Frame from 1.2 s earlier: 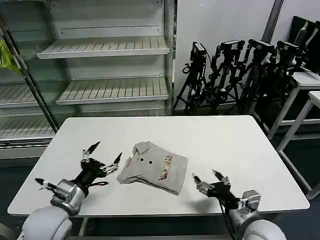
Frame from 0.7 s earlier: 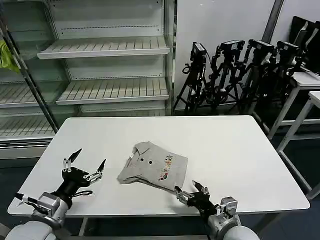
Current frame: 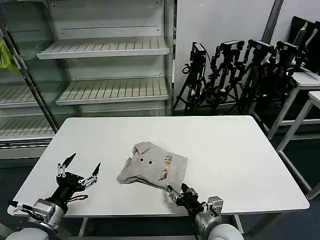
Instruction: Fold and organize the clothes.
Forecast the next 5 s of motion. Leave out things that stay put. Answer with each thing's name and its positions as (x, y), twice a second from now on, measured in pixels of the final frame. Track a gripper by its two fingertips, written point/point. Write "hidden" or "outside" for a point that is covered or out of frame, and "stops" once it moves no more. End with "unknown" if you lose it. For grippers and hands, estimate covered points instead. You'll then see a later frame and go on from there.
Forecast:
gray printed shirt: (155, 167) (157, 168) (164, 168) (171, 167) stops
robot's left gripper: (78, 156)/(99, 163) (78, 155)/(99, 162) (82, 156)/(102, 163) (86, 156)/(106, 163) (89, 156)/(110, 163) (93, 148)/(114, 154) (83, 118)/(105, 124) (79, 101)/(103, 108) (78, 101)/(101, 106) (74, 102)/(97, 107) (74, 102)/(96, 107)
robot's right gripper: (172, 183)/(172, 183) (176, 184)/(176, 184) (191, 175)/(191, 175) (199, 170)/(199, 170) (199, 170)/(215, 167) (220, 163)/(238, 159) (267, 122)/(294, 118) (293, 110)/outside (294, 107)/outside (309, 103)/outside (310, 104)/outside

